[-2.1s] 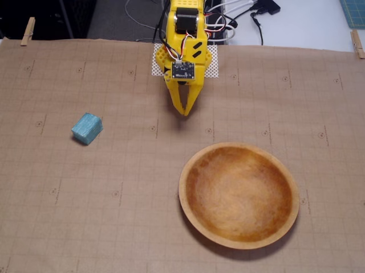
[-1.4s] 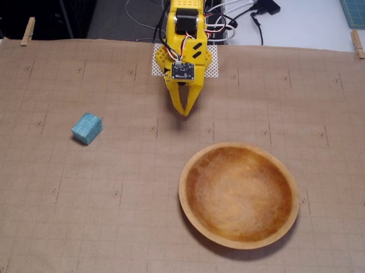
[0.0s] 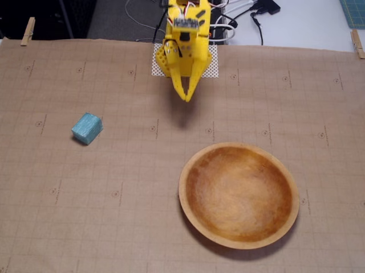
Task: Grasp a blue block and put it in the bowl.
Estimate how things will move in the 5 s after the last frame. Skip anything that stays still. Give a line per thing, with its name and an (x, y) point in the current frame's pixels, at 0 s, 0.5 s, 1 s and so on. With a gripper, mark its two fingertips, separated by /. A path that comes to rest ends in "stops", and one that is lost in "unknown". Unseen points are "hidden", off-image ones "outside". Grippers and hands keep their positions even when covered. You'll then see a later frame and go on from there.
gripper: (186, 102)/(186, 102) (187, 91)/(187, 91) (162, 97)/(162, 97) (118, 94)/(118, 94) (103, 98)/(96, 93) (103, 102)/(78, 85) (105, 107)/(79, 89) (101, 116)/(71, 95) (94, 128)/(58, 102) (97, 136)/(62, 111) (102, 140)/(69, 116)

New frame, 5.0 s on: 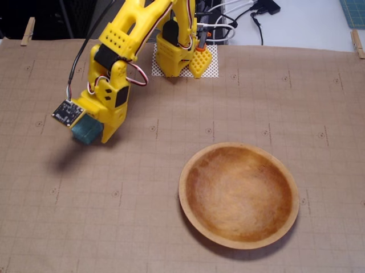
blue block: (87, 129) (87, 129) (87, 129) (87, 129) (88, 130) (89, 132) (90, 133) (95, 119) (128, 83) (179, 72) (225, 86)
gripper: (102, 140)/(69, 116) (97, 148)/(64, 124) (99, 137)/(66, 113) (101, 134)/(69, 110) (101, 137)/(83, 123) (101, 136)/(91, 129) (101, 136)/(92, 130) (106, 126)/(95, 120) (141, 88)/(126, 83) (189, 82)/(172, 81) (233, 92)/(218, 94)

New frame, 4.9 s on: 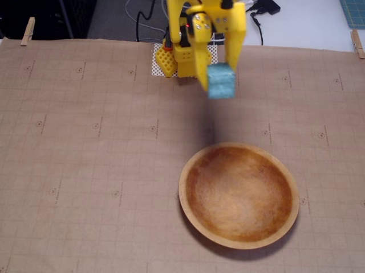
blue block: (221, 81) (241, 106) (245, 138) (249, 169) (245, 187) (238, 193) (230, 203) stops
gripper: (227, 90)/(212, 92) (247, 113)/(232, 116) (254, 144)/(239, 147) (255, 176)/(241, 180) (249, 190)/(235, 194) (242, 193)/(230, 196) (242, 193)/(213, 199) (245, 189)/(208, 198) (246, 150)/(207, 159) (237, 99)/(196, 107) (208, 77)/(188, 79)

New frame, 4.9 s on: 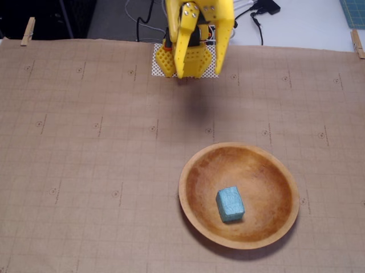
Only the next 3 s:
gripper: (215, 77)/(184, 80) (192, 84)/(192, 84) (188, 115)/(188, 115) (186, 126)/(186, 126) (186, 125)/(186, 125) (186, 119)/(186, 119) (186, 117)/(186, 117)

